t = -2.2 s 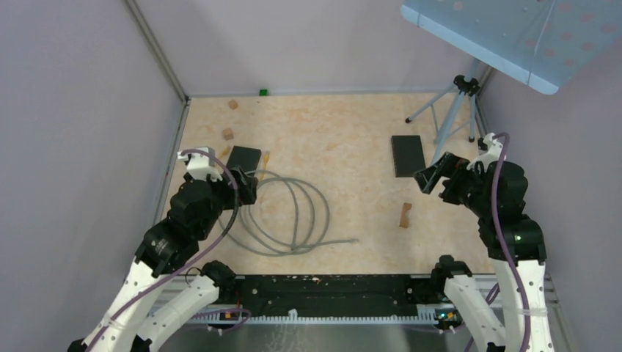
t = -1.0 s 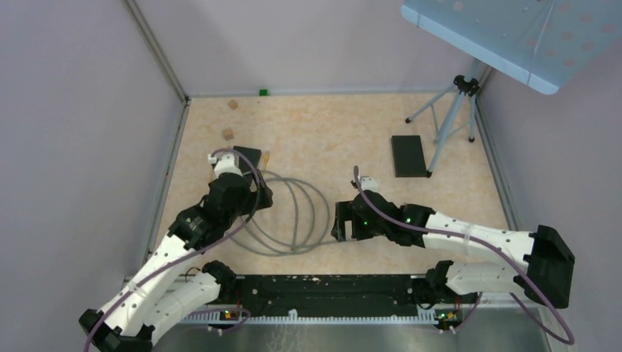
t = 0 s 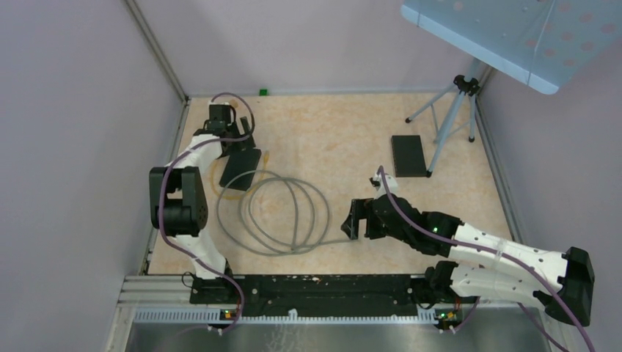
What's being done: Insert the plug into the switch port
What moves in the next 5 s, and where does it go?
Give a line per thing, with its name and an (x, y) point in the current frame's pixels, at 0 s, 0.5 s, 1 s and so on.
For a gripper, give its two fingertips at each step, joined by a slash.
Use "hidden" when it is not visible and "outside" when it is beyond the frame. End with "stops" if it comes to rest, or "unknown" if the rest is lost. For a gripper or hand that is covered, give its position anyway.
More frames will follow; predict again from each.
black network switch: (241, 169) (241, 169) (258, 171) (285, 180) (295, 184) stops
coiled grey cable: (277, 214) (277, 214) (283, 216) (298, 224) (304, 229) (304, 229) (304, 229) (305, 230) (311, 233) (318, 236) (318, 236)
short yellow cable: (239, 175) (239, 175) (250, 178) (270, 183) (279, 186) stops
robot's left gripper: (227, 154)/(250, 146) (223, 156)/(246, 149) (242, 154)/(263, 148) (328, 167)/(347, 172) (306, 131)/(329, 133) (245, 182)/(268, 174) (255, 179)/(276, 173) (260, 185)/(281, 181) (265, 200)/(285, 197) (278, 203)/(297, 202) (276, 198)/(296, 194)
robot's right gripper: (342, 226)/(367, 223) (345, 229)/(371, 223) (345, 229)/(370, 222) (353, 225)/(379, 222) (374, 210)/(400, 212) (351, 206)/(379, 202) (340, 211)/(365, 206) (339, 215)/(363, 209) (339, 217)/(363, 210) (341, 215)/(366, 208) (346, 193)/(370, 193)

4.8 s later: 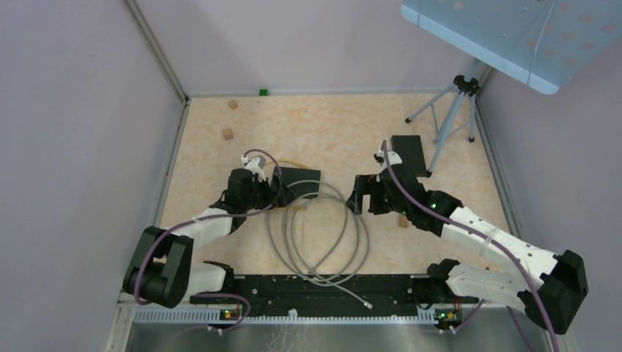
black network switch: (295, 184) (295, 184) (295, 184) (297, 183) (306, 180) (312, 176) stops
coiled grey cable: (318, 236) (318, 236) (318, 236) (318, 237) (320, 243) (319, 252) (319, 254) (319, 254) (319, 254) (316, 253) (308, 252)
short yellow cable: (279, 186) (279, 186) (279, 186) (280, 185) (289, 181) (306, 175) (312, 173) stops
robot's left gripper: (276, 199)/(295, 195) (277, 197)/(296, 193) (277, 198)/(295, 193) (277, 195)/(294, 190) (286, 180)/(301, 176) (302, 168)/(317, 166) (284, 164)/(305, 162) (259, 153)/(283, 151) (277, 197)/(301, 200) (307, 216)/(327, 226) (304, 234)/(324, 239)
robot's right gripper: (347, 203)/(372, 200) (332, 177)/(354, 177) (305, 171)/(325, 169) (303, 170)/(316, 168) (315, 185)/(326, 184) (310, 195)/(321, 194) (334, 190)/(348, 188) (352, 196)/(370, 194) (352, 218)/(370, 216) (367, 234)/(384, 235) (370, 234)/(387, 235)

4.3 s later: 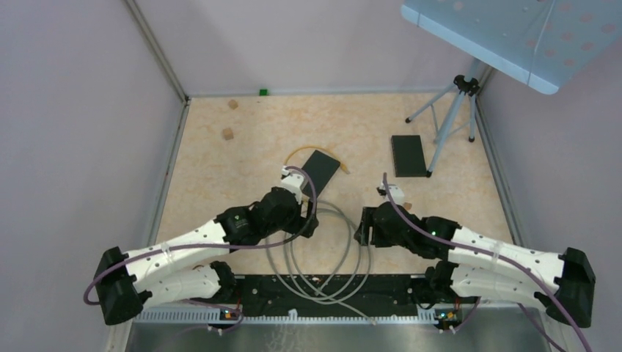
coiled grey cable: (319, 254) (311, 252) (302, 251) (295, 249) (288, 245) (285, 244) (284, 243) (284, 243) (261, 229) (249, 224) (249, 224)
robot's left gripper: (293, 213)/(316, 222) (313, 232)/(332, 239) (279, 237)/(302, 235) (252, 248)/(277, 240) (246, 250)/(272, 239) (235, 223)/(259, 209) (270, 201)/(292, 200) (269, 220)/(290, 214) (226, 209)/(241, 188) (213, 203)/(230, 184) (267, 150)/(290, 148)
robot's right gripper: (355, 235)/(373, 235) (370, 234)/(387, 235) (367, 234)/(384, 235) (354, 236)/(370, 234) (337, 232)/(352, 229) (341, 229)/(356, 226) (345, 230)/(361, 227) (345, 228)/(361, 225) (353, 211)/(370, 210) stops

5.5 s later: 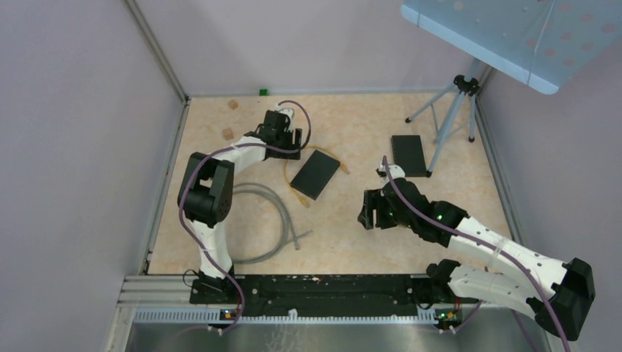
black network switch: (408, 156) (408, 156) (408, 156) (408, 156) (408, 156) (408, 156) (408, 156) (408, 156) (384, 158) (367, 160) (366, 159)
short yellow cable: (313, 173) (313, 174) (313, 175) (293, 165) (277, 169) (273, 173) (272, 175) (271, 178) stops
robot's left gripper: (280, 154)/(298, 155) (281, 159)/(289, 160) (284, 164)/(284, 164) (265, 144)/(265, 144) (246, 163)/(246, 163) (245, 168)/(245, 168) (245, 170)/(245, 170) stops
robot's right gripper: (359, 218)/(377, 214) (360, 217)/(377, 214) (366, 215)/(384, 213) (388, 182)/(413, 188) (390, 157)/(418, 161) (396, 158)/(424, 158) (401, 154)/(428, 156) (398, 153)/(421, 158) (377, 159)/(395, 170) (361, 156)/(374, 173) (370, 146)/(391, 160)

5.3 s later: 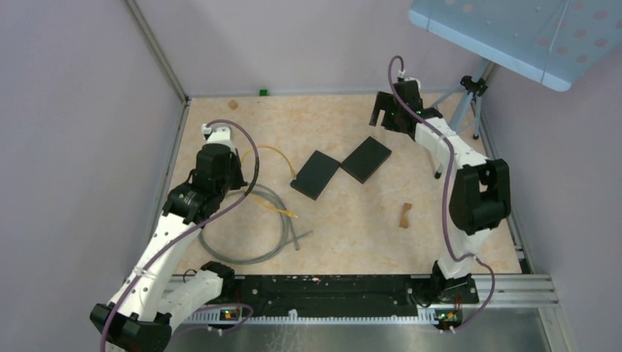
black network switch: (366, 159) (368, 164) (369, 168) (369, 177) (364, 181) (360, 185) (364, 185) (385, 179) stops
short yellow cable: (266, 179) (264, 180) (263, 180) (261, 182) (260, 184) stops
robot's left gripper: (238, 171)/(238, 171) (237, 174)/(237, 174) (236, 173)/(236, 173) (233, 175)/(233, 175) (232, 176)/(232, 176) (231, 178)/(231, 178) stops
robot's right gripper: (371, 123)/(396, 128) (360, 135)/(383, 136) (365, 137)/(386, 137) (391, 166)/(413, 169) (375, 159)/(399, 160) (325, 217)/(345, 204) (321, 206)/(343, 194) (333, 176)/(357, 171) (345, 157)/(371, 156) (397, 179)/(424, 185) (418, 186)/(443, 197)

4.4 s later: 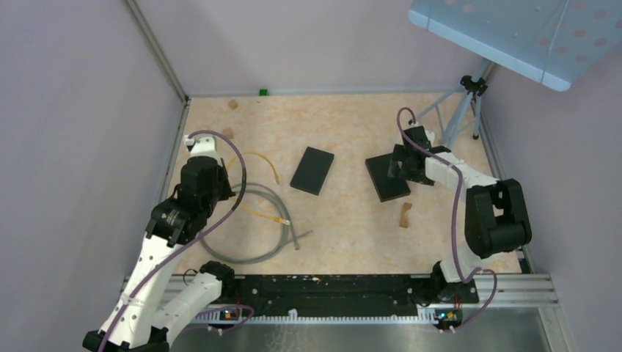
black network switch: (312, 170) (312, 170) (312, 170) (312, 170) (312, 170) (312, 170) (312, 170) (312, 170) (313, 172) (316, 177) (318, 182)
black network switch: (388, 177) (385, 176) (382, 175) (368, 165) (363, 155) stops
robot's right gripper: (395, 177)/(421, 182) (418, 184)/(443, 195) (406, 194)/(431, 204) (376, 179)/(400, 185) (365, 169)/(387, 177) (342, 167)/(366, 166) (314, 159)/(335, 153) (300, 155)/(321, 148) (301, 153)/(322, 145) (311, 163)/(332, 155) (310, 166)/(331, 158)

